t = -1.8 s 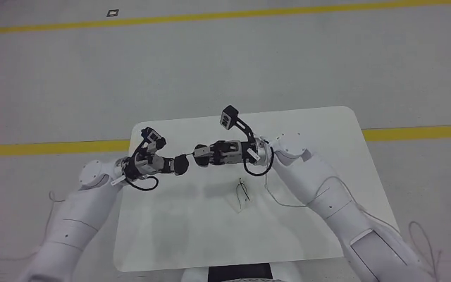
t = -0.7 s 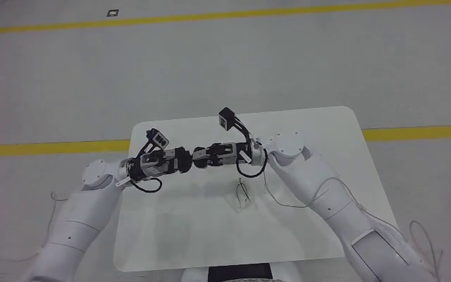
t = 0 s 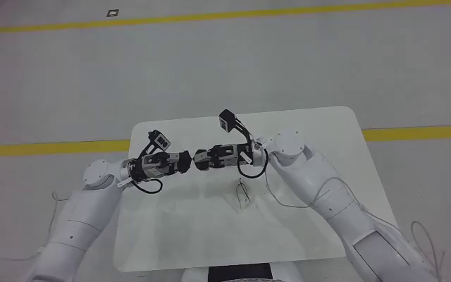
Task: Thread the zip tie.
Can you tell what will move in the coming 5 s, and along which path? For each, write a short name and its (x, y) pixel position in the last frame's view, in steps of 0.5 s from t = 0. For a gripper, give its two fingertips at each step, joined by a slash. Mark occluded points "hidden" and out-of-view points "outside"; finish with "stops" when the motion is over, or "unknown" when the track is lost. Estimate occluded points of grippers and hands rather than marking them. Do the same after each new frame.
black zip tie: (185, 160) (185, 161) (181, 160) (178, 159) (175, 157) (163, 150) stops
robot's left gripper: (191, 159)/(188, 156) (191, 159)/(190, 158) (190, 158)/(189, 158) (185, 157)/(184, 156) (179, 156)/(179, 156) (167, 150)/(167, 150) stops
robot's right gripper: (193, 160)/(193, 160) (192, 160)/(192, 161) (195, 154)/(197, 158) (208, 137)/(214, 156) (208, 137)/(215, 156) (208, 137)/(215, 156) (208, 137)/(215, 156) (208, 137)/(215, 156) (209, 140)/(224, 155) (216, 177)/(244, 180) (214, 186)/(245, 183)

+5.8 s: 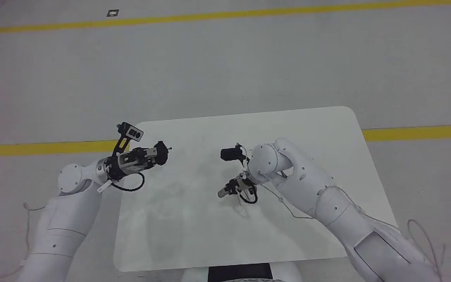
black zip tie: (239, 194) (239, 194) (239, 194) (239, 194) (239, 194) (239, 194) (238, 194) (237, 194) (236, 192) (235, 190) (236, 180)
robot's right gripper: (217, 195)/(250, 188) (219, 197)/(252, 185) (218, 198)/(251, 185) (217, 199)/(249, 185) (231, 194)/(237, 192) (232, 195)/(238, 193) (234, 194)/(239, 192) (233, 195)/(241, 193) (237, 193)/(238, 193) (235, 190)/(236, 190) (235, 177)/(235, 177)

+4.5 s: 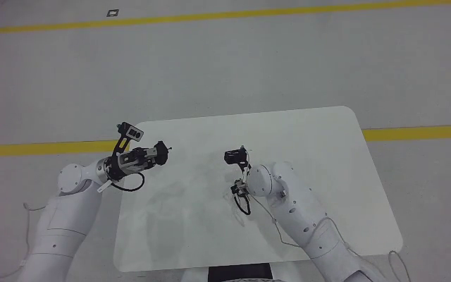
black zip tie: (163, 150) (163, 150) (164, 150) (170, 150) (181, 151) (191, 151) (196, 151) stops
black zip tie: (235, 190) (236, 180) (232, 175) (226, 165) (219, 153) (213, 140) (209, 136) stops
robot's left gripper: (167, 150)/(167, 150) (167, 150)/(167, 150) (167, 150)/(167, 150) (181, 152)/(181, 152) (191, 149)/(191, 149) (197, 151)/(197, 151) (199, 148)/(199, 148) stops
robot's right gripper: (235, 190)/(236, 190) (235, 177)/(235, 177) (234, 175)/(235, 175) (220, 155)/(221, 155) (212, 145)/(212, 145) (215, 133)/(215, 133) (209, 135)/(209, 135) stops

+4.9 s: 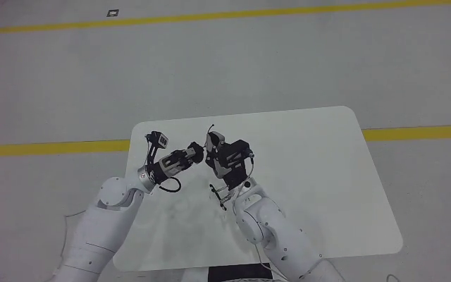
robot's right gripper: (207, 134)/(208, 133) (210, 134)/(211, 133) (208, 134)/(209, 134) (209, 133)/(210, 133) (208, 135)/(208, 135) (207, 135)/(208, 135) (207, 136)/(208, 136) (206, 139)/(207, 139) (206, 140)/(206, 140) stops

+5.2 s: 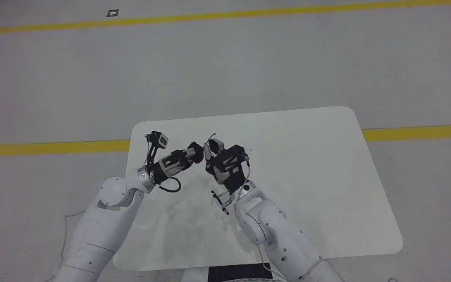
black zip tie: (197, 150) (194, 147) (190, 144) (186, 141) (183, 138) stops
black zip tie: (206, 145) (202, 140) (199, 135) (194, 132) (190, 128) (187, 124) stops
robot's left gripper: (202, 148)/(202, 148) (202, 148)/(202, 148) (195, 142)/(195, 142) (189, 139)/(188, 139) (185, 138)/(184, 138) (184, 134)/(184, 133) (189, 135)/(188, 134) stops
robot's right gripper: (205, 143)/(208, 142) (197, 158)/(236, 135) (205, 148)/(246, 121) (206, 150)/(243, 119) (202, 159)/(234, 126) (200, 161)/(233, 128) (196, 157)/(228, 126) (196, 148)/(211, 133) (191, 147)/(204, 133) (189, 144)/(201, 131) (191, 140)/(200, 132)

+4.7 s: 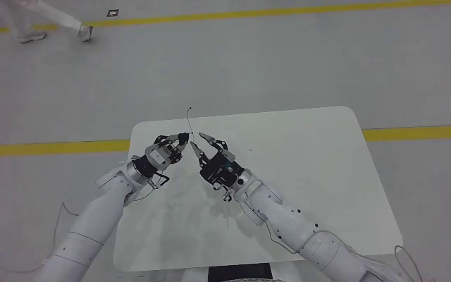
black zip tie: (190, 123) (188, 123) (191, 126) (193, 129) (197, 131) (202, 133) (200, 141) stops
robot's right gripper: (190, 142)/(201, 131) (192, 139)/(199, 132) (198, 135)/(198, 134) (204, 134)/(205, 133) (211, 131)/(212, 130) (218, 128)/(219, 127) (222, 126)/(223, 126) (222, 139)/(232, 131) (206, 165)/(234, 134) (200, 153)/(215, 136) (198, 147)/(206, 138)

